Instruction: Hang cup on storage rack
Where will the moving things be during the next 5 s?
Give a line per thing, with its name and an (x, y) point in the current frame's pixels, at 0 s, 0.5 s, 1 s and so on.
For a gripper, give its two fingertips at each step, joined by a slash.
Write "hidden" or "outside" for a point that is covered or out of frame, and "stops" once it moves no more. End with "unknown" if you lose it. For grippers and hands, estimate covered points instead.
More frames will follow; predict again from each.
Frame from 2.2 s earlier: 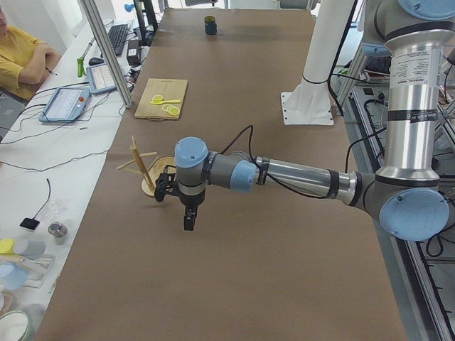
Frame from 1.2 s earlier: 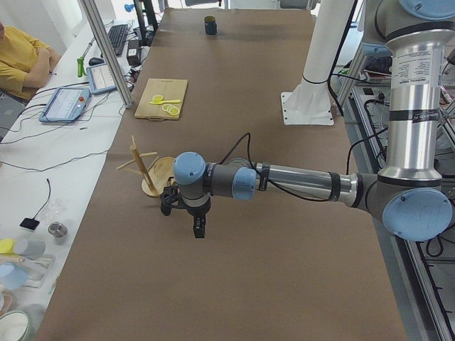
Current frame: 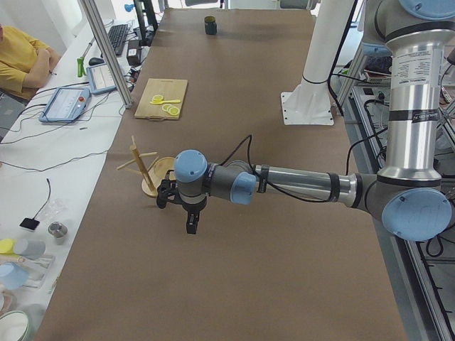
dark blue cup with yellow interior: (210, 26) (210, 26) (210, 26) (210, 26) (204, 39) (198, 52) (209, 72) (220, 91) (225, 100) stops
robot's left gripper: (194, 230)/(198, 206) (194, 230)/(197, 206) (193, 230)/(197, 206) (194, 230)/(197, 207) (193, 229)/(197, 206) (192, 229)/(196, 205) (189, 227)/(195, 203) (188, 224)/(194, 201) (187, 221)/(195, 198) (191, 197)/(200, 177) (197, 158)/(208, 141)
robot's right gripper: (217, 10)/(218, 5) (211, 18)/(211, 13) (212, 22)/(212, 17) (210, 22)/(210, 20) (199, 27)/(199, 27) (196, 48)/(196, 48) (203, 73)/(203, 72) (221, 90)/(221, 89) (227, 95)/(227, 94) (221, 89)/(224, 83) (206, 66)/(209, 60)

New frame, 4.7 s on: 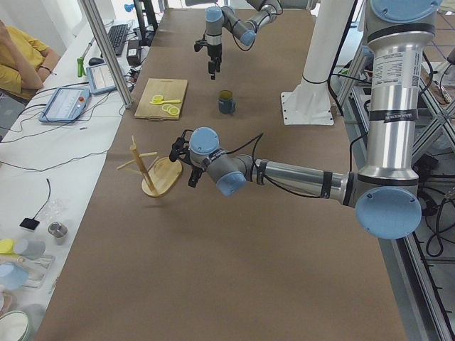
dark blue cup with yellow interior: (226, 102) (226, 102) (226, 102) (226, 102) (226, 102) (226, 102) (226, 102) (225, 101) (225, 100) (220, 98) (200, 97)
robot's left gripper: (194, 183)/(203, 164) (200, 148)/(211, 133) (212, 127)/(223, 115) (227, 117)/(237, 106) (229, 114)/(240, 104) (229, 113)/(240, 104) (228, 109)/(238, 101) (227, 111)/(237, 104) (229, 109)/(234, 104) (228, 104)/(230, 102) (206, 103)/(208, 100)
robot's right gripper: (215, 81)/(218, 75) (203, 60)/(206, 54) (200, 54)/(203, 47) (198, 47)/(200, 40) (197, 46)/(199, 38) stops

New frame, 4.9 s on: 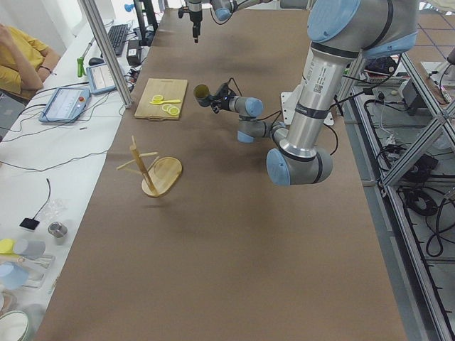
dark blue cup with yellow interior: (203, 95) (173, 106) (155, 112) (138, 117) (138, 125) (139, 133) (140, 140) (138, 141) stops
robot's left gripper: (210, 102)/(212, 99) (178, 112)/(179, 108) (160, 113)/(158, 109) (147, 114)/(144, 112) (147, 123)/(143, 121) (146, 130)/(142, 129) (148, 136)/(144, 135) (159, 140)/(144, 133) (175, 161)/(163, 146) (178, 184)/(175, 162) (166, 213)/(171, 190)

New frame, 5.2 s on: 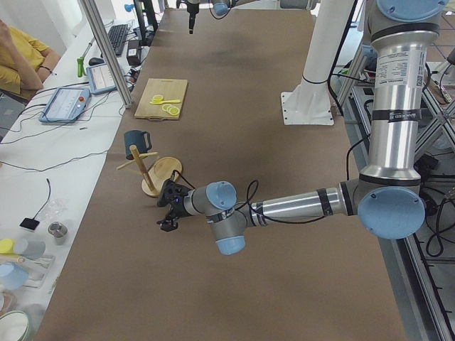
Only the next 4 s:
robot's left gripper: (156, 226)/(165, 204) (149, 249)/(162, 231) (165, 242)/(175, 221) (192, 231)/(195, 208) (193, 239)/(196, 216) (191, 231)/(195, 208) (197, 215)/(202, 193) (199, 211)/(205, 188) (199, 211)/(205, 188)
robot's right gripper: (191, 34)/(192, 26) (198, 23)/(198, 15) (208, 16)/(208, 9) (215, 15)/(214, 8) stops

